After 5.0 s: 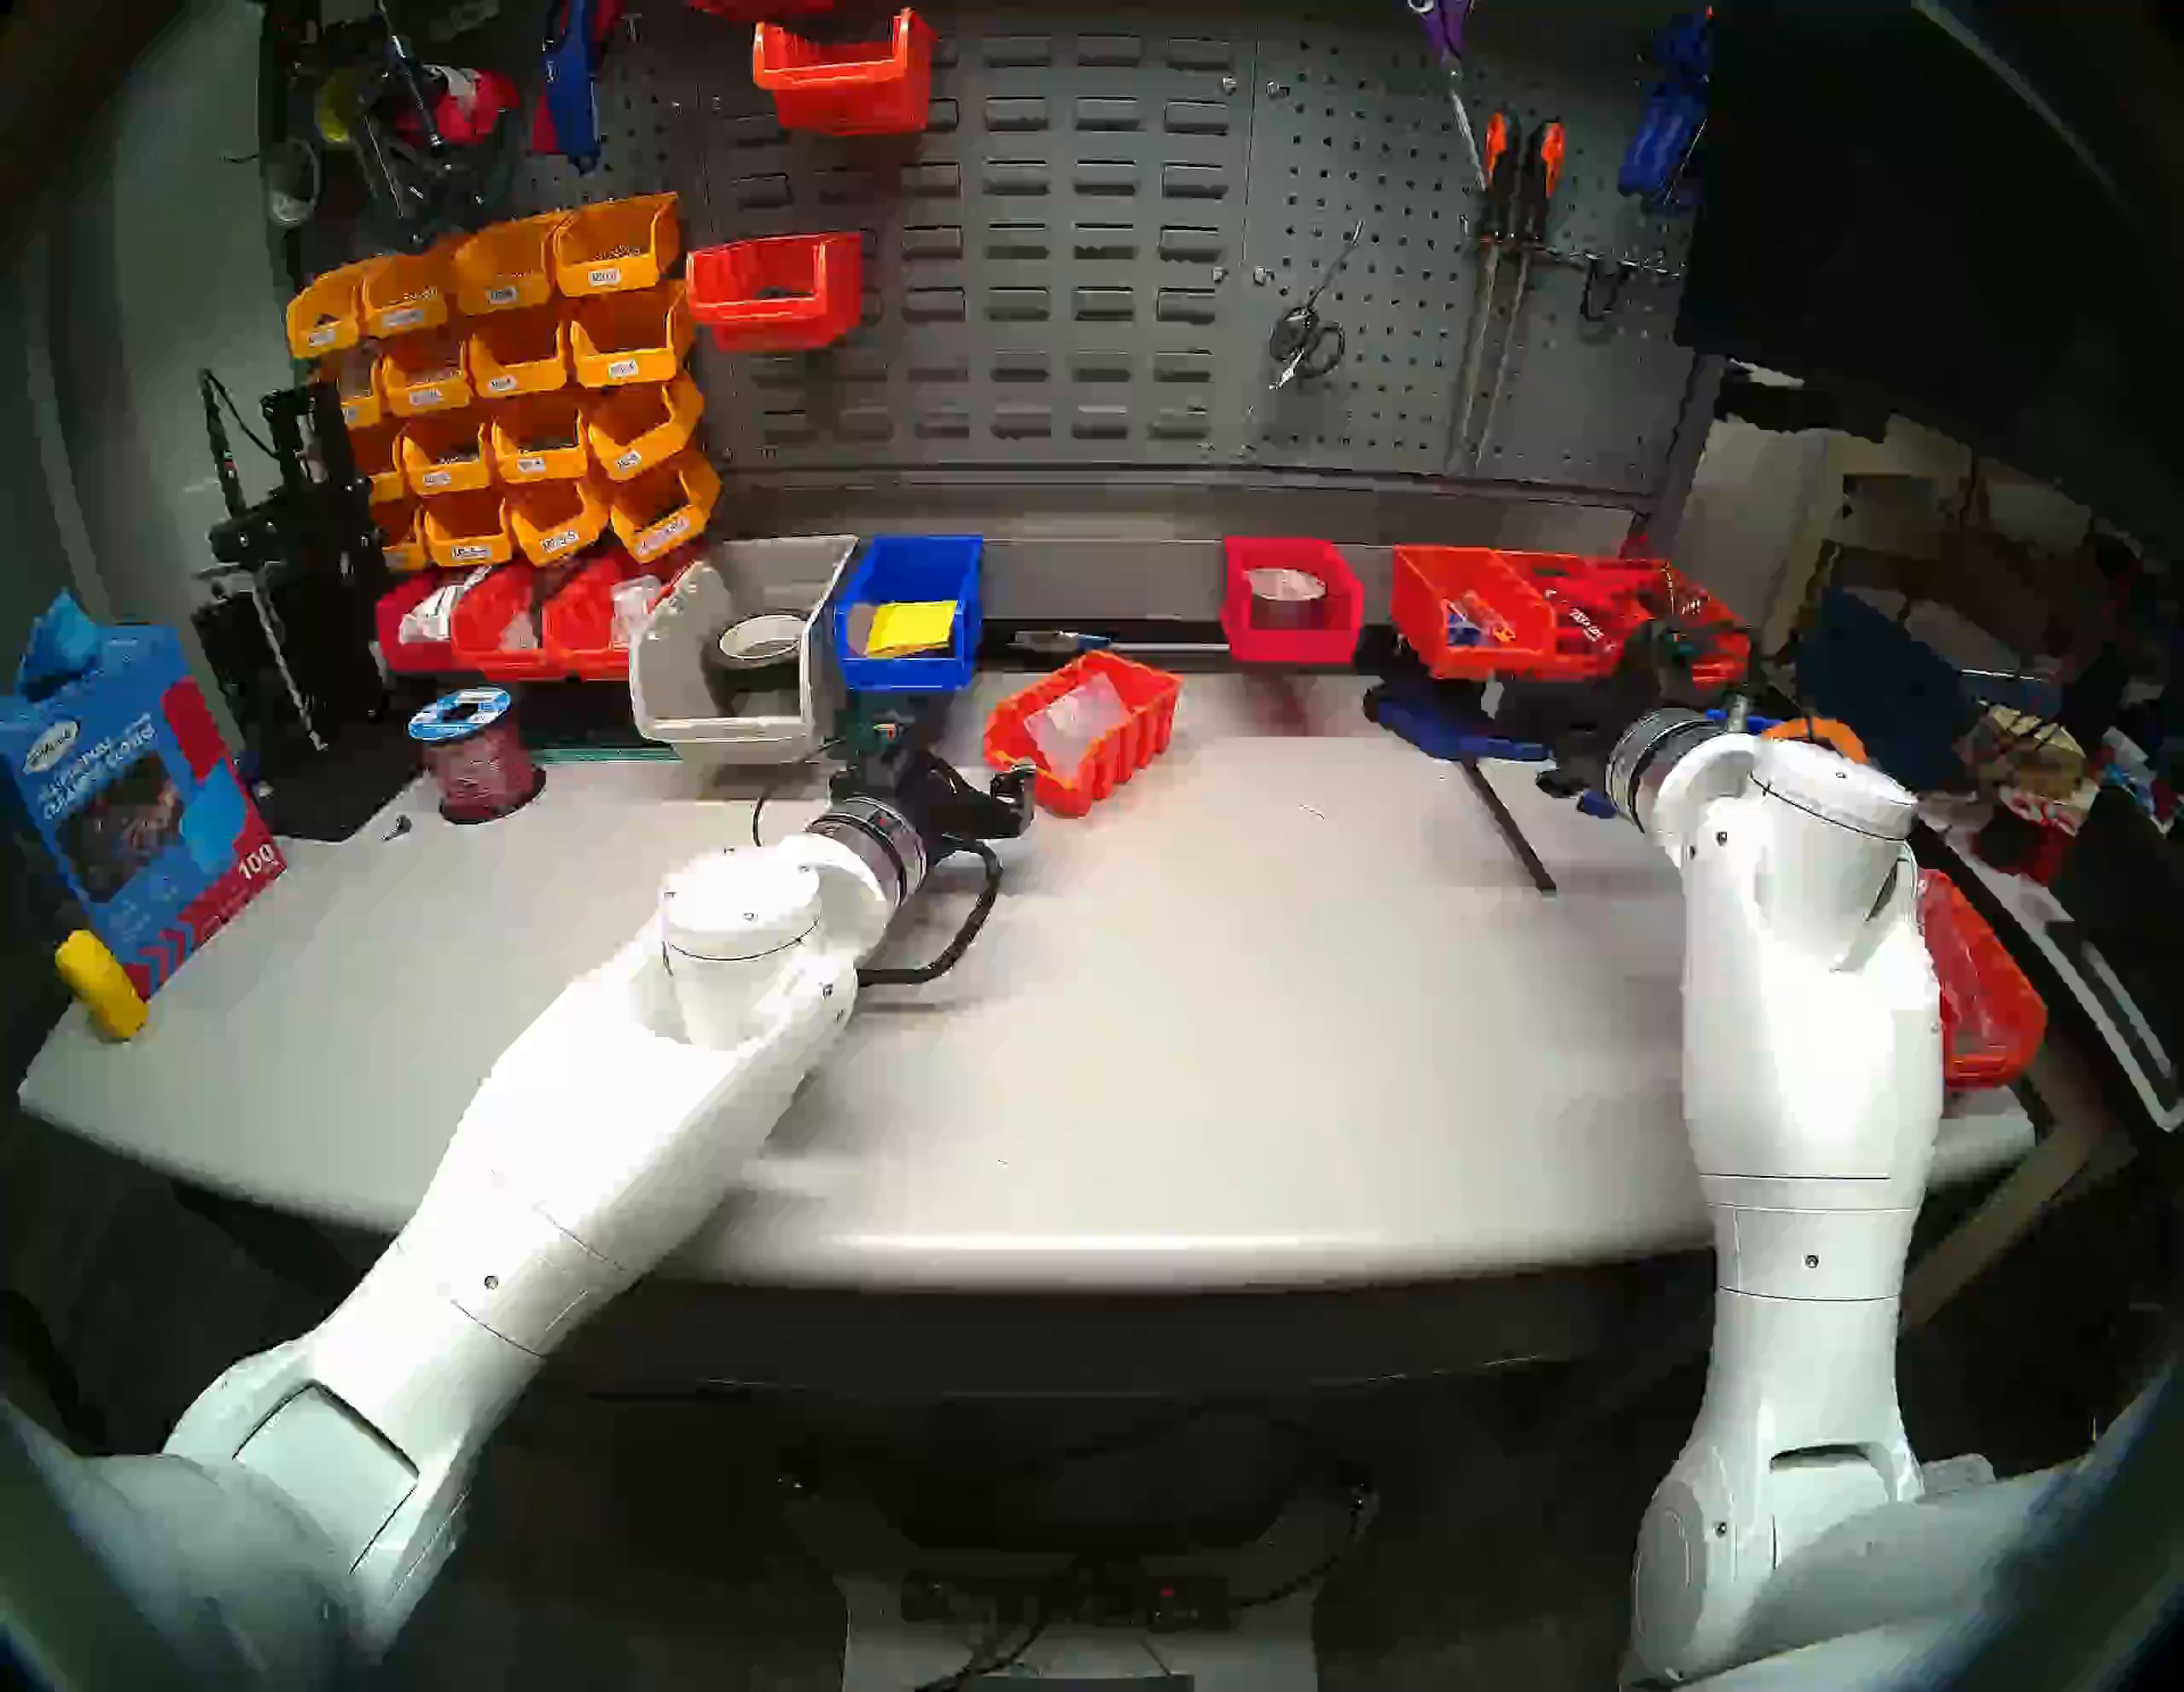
orange bin with plastic bag: (1082, 730) (1082, 730) (1082, 730) (1081, 730) (1080, 728) (1079, 727) (1076, 728) (1085, 734) (1102, 737) (1099, 710) (1089, 679)
robot's left gripper: (913, 754)/(1006, 772) (936, 730)/(1024, 752) (940, 716)/(1027, 736) (957, 722)/(1043, 739) (962, 738)/(1048, 754) (976, 745)/(1019, 752) (984, 751)/(991, 752) (1000, 761)/(1004, 762) (1022, 759)/(1026, 759) (1026, 736)/(1030, 736) (1017, 705)/(1021, 705)

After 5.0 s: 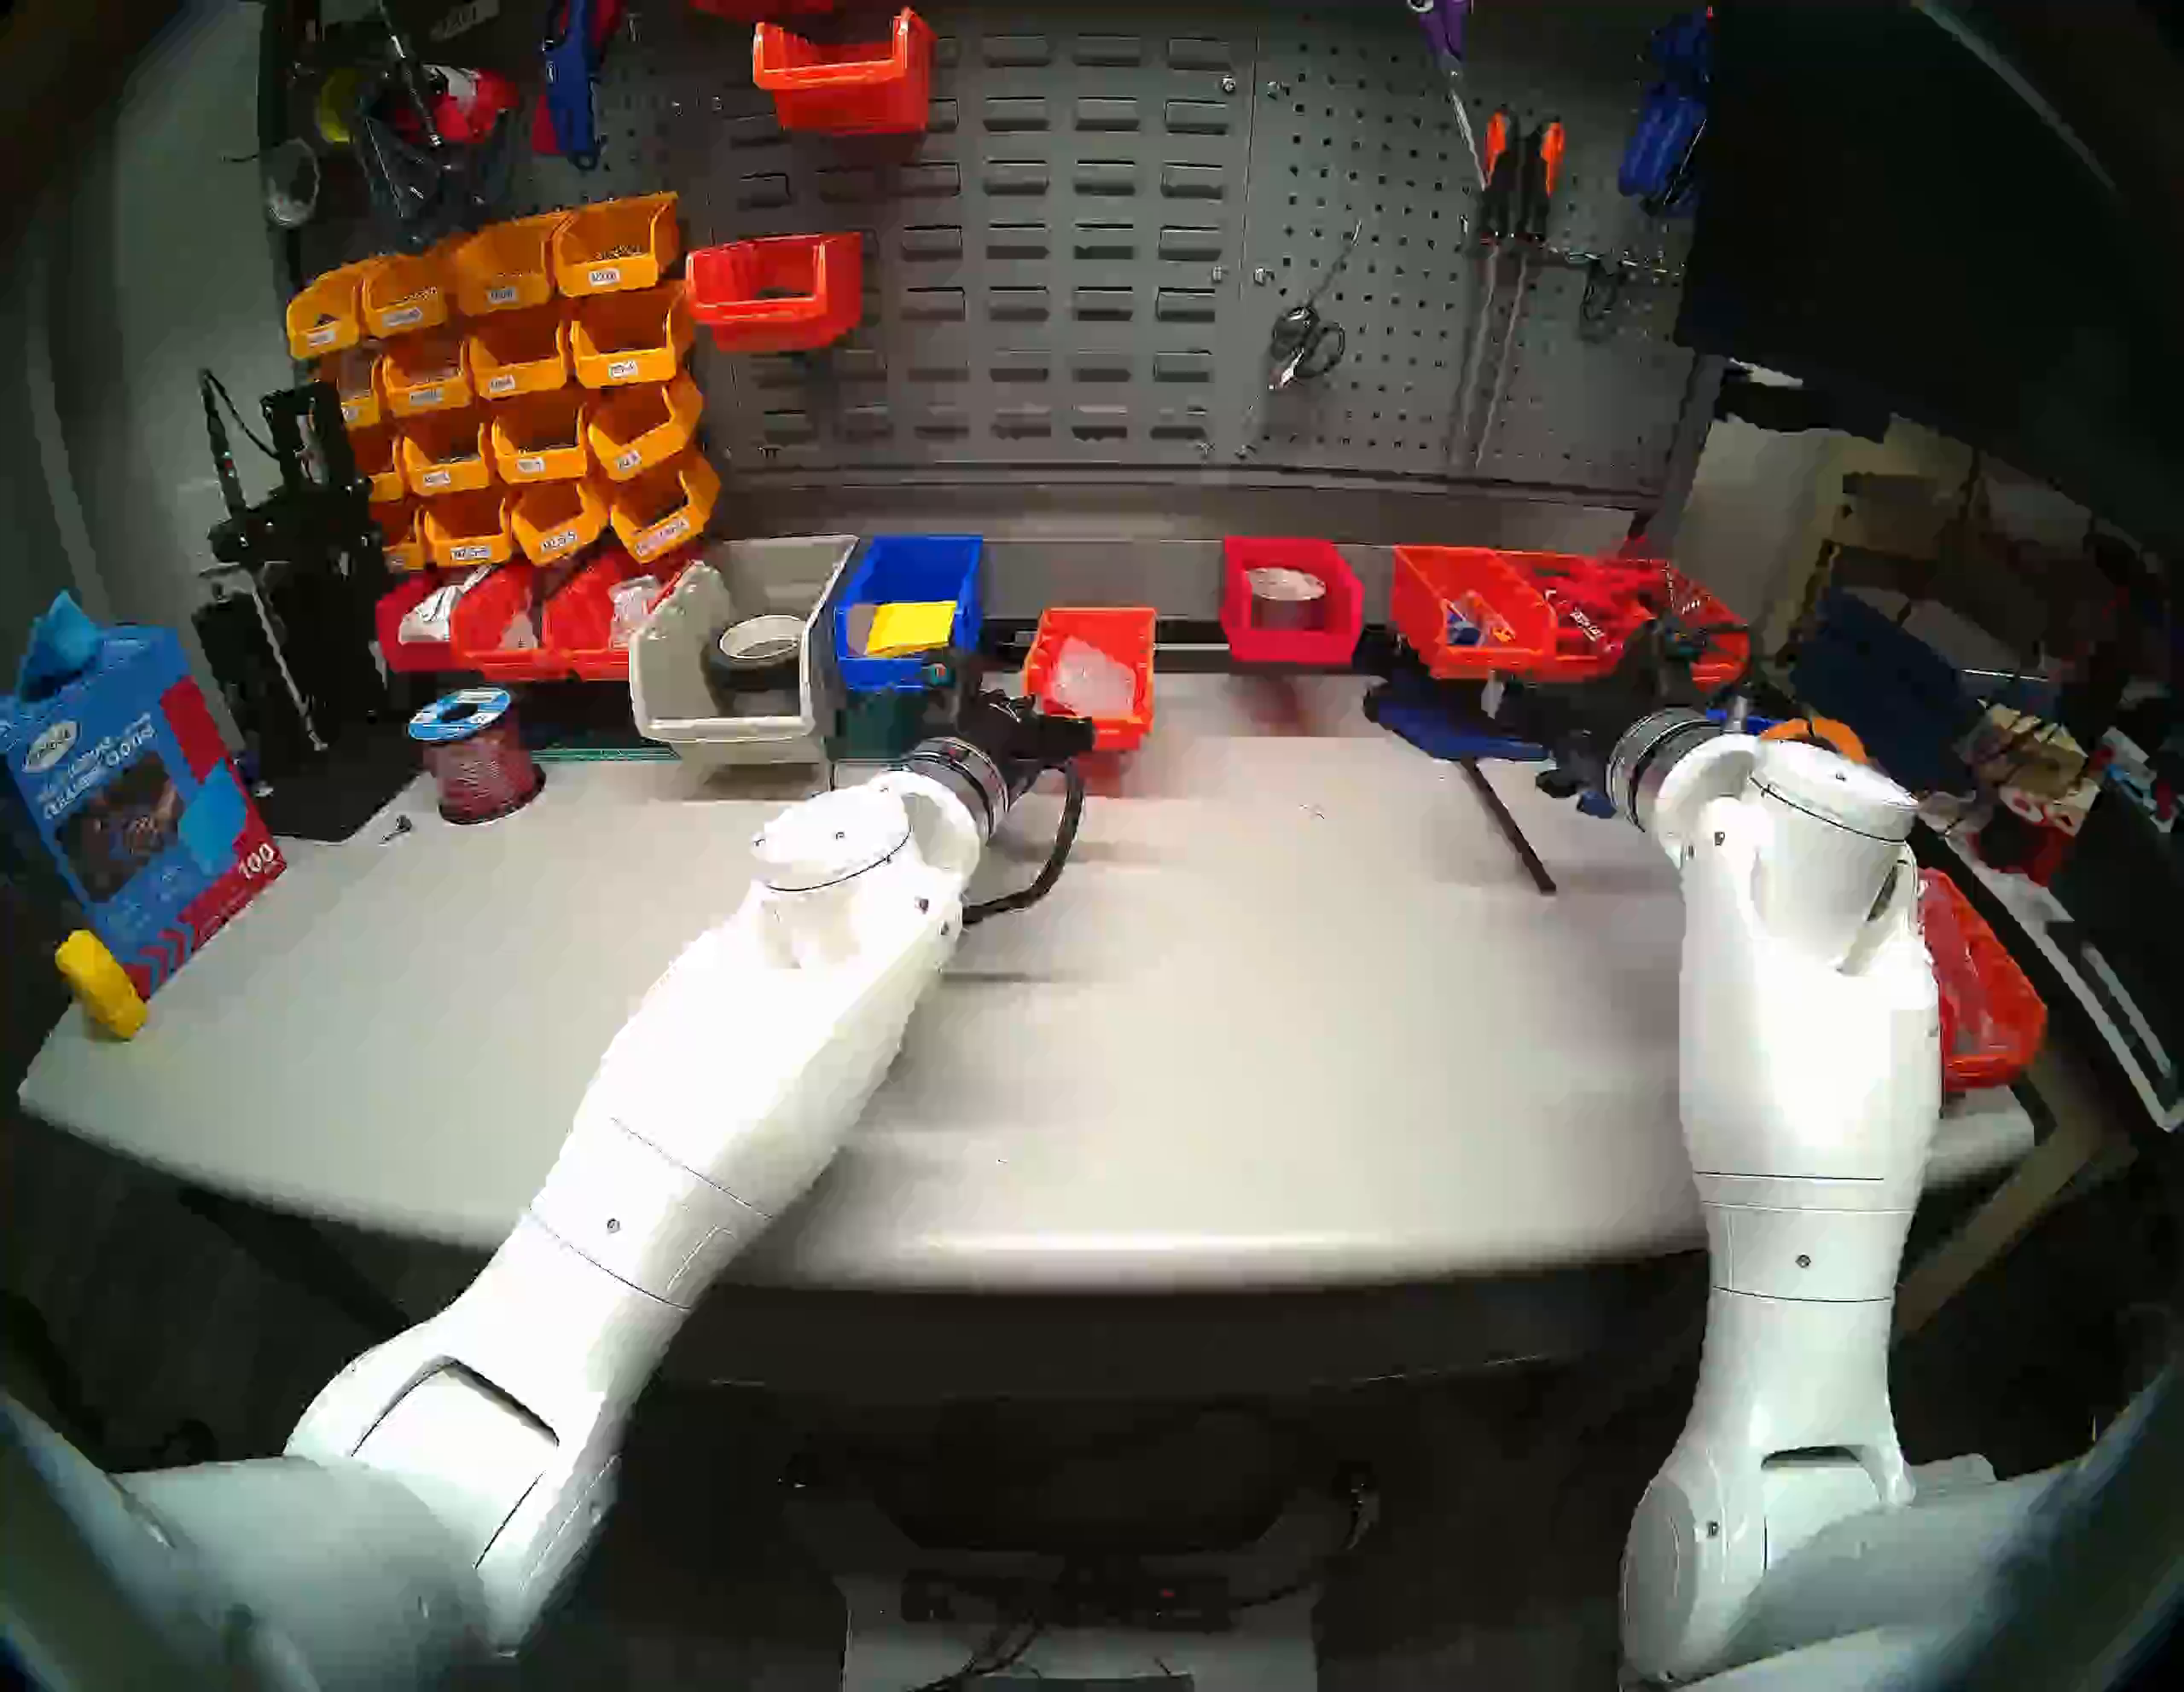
orange bin with plastic bag: (1089, 679) (1095, 641) (1095, 614) (1092, 597) stops
robot's left gripper: (1017, 705)/(1021, 705) (1024, 667)/(1028, 667) (1025, 634)/(1028, 633) (1023, 613)/(1027, 612) (1027, 610)/(1030, 610) (1017, 592)/(1021, 591) (1022, 599)/(1025, 598) stops

